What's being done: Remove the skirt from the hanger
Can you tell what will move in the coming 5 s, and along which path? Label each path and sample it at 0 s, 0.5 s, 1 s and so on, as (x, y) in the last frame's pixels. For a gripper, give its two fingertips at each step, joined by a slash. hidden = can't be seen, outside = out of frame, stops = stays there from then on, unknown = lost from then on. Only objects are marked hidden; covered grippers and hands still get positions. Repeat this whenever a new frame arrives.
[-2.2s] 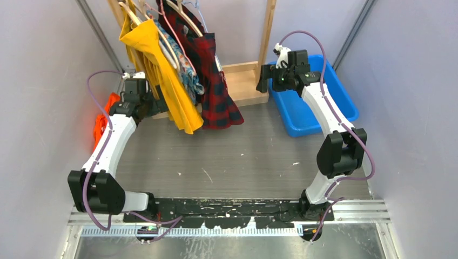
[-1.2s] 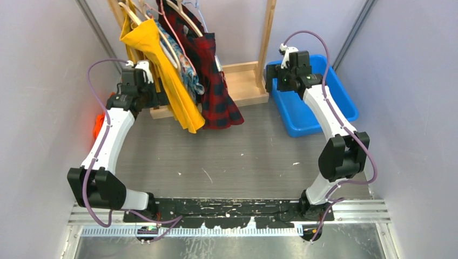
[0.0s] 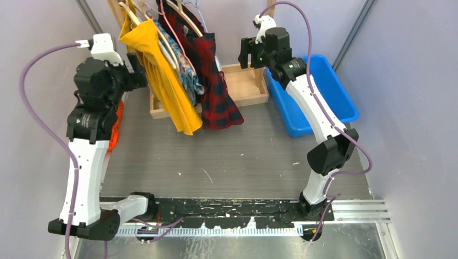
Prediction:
yellow skirt: (162, 76) (162, 76) (162, 76) (163, 76) (164, 75) (162, 77) (161, 77) (161, 77) (161, 77) (156, 76) (148, 75)
robot's left gripper: (119, 71)/(143, 68) (110, 34)/(134, 30) (101, 17)/(122, 10) (112, 21)/(131, 13) (113, 18)/(130, 12) (121, 20)/(121, 20) (96, 24)/(103, 21) (101, 14)/(114, 5) (120, 19)/(132, 11) (119, 22)/(132, 15) (120, 26)/(125, 24)
robot's right gripper: (239, 59)/(256, 55) (243, 74)/(259, 71) (248, 84)/(264, 81) (255, 82)/(272, 81) (260, 82)/(276, 83) (263, 81)/(279, 82) (267, 84)/(284, 86) (273, 87)/(290, 89) (277, 86)/(295, 89) stops

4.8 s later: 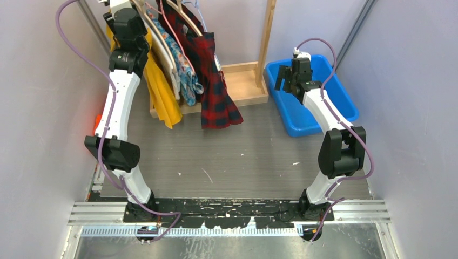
robot's left gripper: (119, 27)/(131, 22) (120, 25)/(124, 24) (120, 24)/(124, 23) (121, 23)/(124, 22) (121, 22)/(125, 21) (122, 18)/(125, 17) (120, 18)/(124, 17) (120, 19)/(124, 18) (120, 19)/(126, 17) outside outside

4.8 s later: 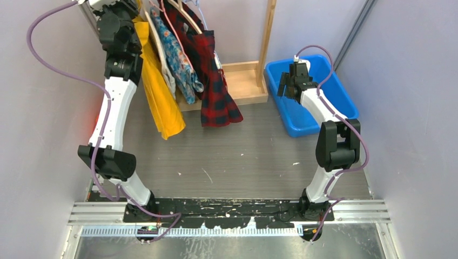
yellow skirt: (154, 80) (153, 80) (152, 80) (152, 79) (153, 77) (153, 76) (151, 80) (149, 90) (148, 93) (152, 85) (148, 82)
beige hanger: (135, 20) hidden hidden hidden hidden (138, 19) (136, 19) (135, 26) (135, 30) hidden hidden
robot's left gripper: outside (121, 0)/outside (123, 5)/(132, 1) (119, 2)/outside outside outside outside (122, 9)/(122, 9) (125, 3)/(125, 3) stops

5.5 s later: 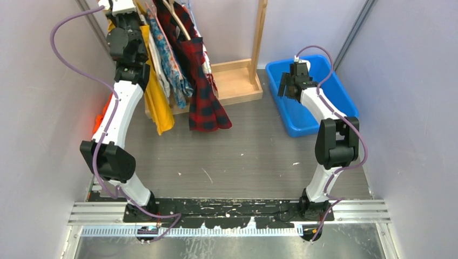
yellow skirt: (146, 77) (148, 93) (146, 117) (150, 141) (180, 159) (189, 165) stops
beige hanger: hidden (131, 37) (138, 54) (153, 81) (182, 122) (195, 132) stops
robot's left gripper: outside (117, 14)/(117, 14) (115, 39)/(115, 39) (149, 72)/(149, 72) (164, 91)/(164, 91) (169, 102)/(170, 102) (188, 131)/(192, 133) (186, 138)/(194, 140) (192, 133)/(201, 136) (193, 134)/(204, 138) (198, 139)/(209, 144)
robot's right gripper: (283, 94)/(299, 97) (283, 94)/(299, 97) (280, 90)/(296, 92) (265, 73)/(282, 73) (261, 67)/(278, 67) (258, 76)/(275, 75) (260, 79)/(277, 79) (260, 83)/(277, 83) (261, 87)/(278, 86) (261, 88)/(278, 87) (262, 91)/(279, 90)

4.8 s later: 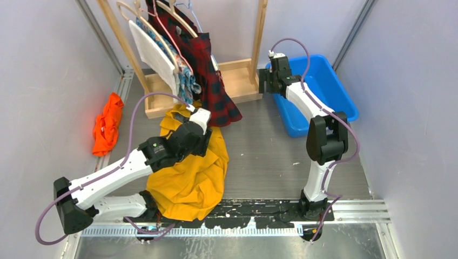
yellow skirt: (189, 165) (189, 165) (189, 165) (189, 165) (189, 164) (187, 163) (169, 157) (176, 174) stops
beige hanger: (195, 132) (195, 132) hidden hidden hidden (186, 129) (173, 110) (187, 106) (183, 110) (176, 120) (174, 122)
robot's left gripper: (196, 139)/(207, 143) (199, 137)/(210, 142) (191, 129)/(202, 132) (191, 134)/(200, 136) (186, 140)/(196, 143) (188, 136)/(195, 139) (169, 117)/(176, 123) (193, 97)/(198, 104) (196, 89)/(202, 96) (187, 101)/(193, 107) (185, 104)/(191, 109)
robot's right gripper: (262, 90)/(279, 89) (263, 91)/(279, 90) (263, 91)/(280, 90) (263, 91)/(280, 90) (263, 90)/(279, 90) (263, 90)/(279, 90) (254, 96)/(270, 94) (246, 80)/(264, 75) (232, 121)/(247, 113) (229, 161)/(243, 151) (222, 160)/(235, 151)

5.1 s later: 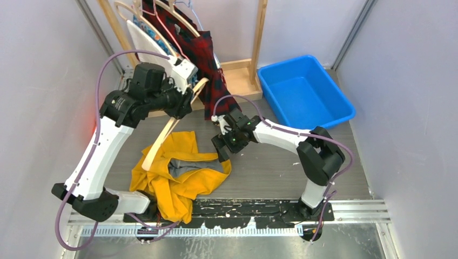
yellow skirt: (177, 174) (177, 174) (179, 173) (221, 130) (270, 71) (313, 67) (313, 89) (305, 96) stops
beige hanger: (174, 122) (168, 126) (168, 127) (167, 127) (166, 128) (165, 127) (169, 124) (167, 123) (145, 124) (163, 168) (174, 187)
robot's left gripper: (184, 103)/(190, 109) (179, 104)/(185, 109) (177, 106)/(184, 111) (178, 107)/(185, 112) (174, 107)/(181, 112) (172, 107)/(179, 111) (176, 103)/(183, 108) (172, 102)/(179, 106) (144, 98)/(154, 101) (154, 105)/(154, 105) (156, 114)/(158, 115)
robot's right gripper: (220, 161)/(233, 152) (217, 161)/(228, 153) (224, 158)/(225, 157) (263, 71)/(264, 70) outside outside (329, 30)/(329, 30) (297, 69)/(301, 71) (291, 36)/(310, 46) (290, 30)/(308, 41) (283, 40)/(301, 49)

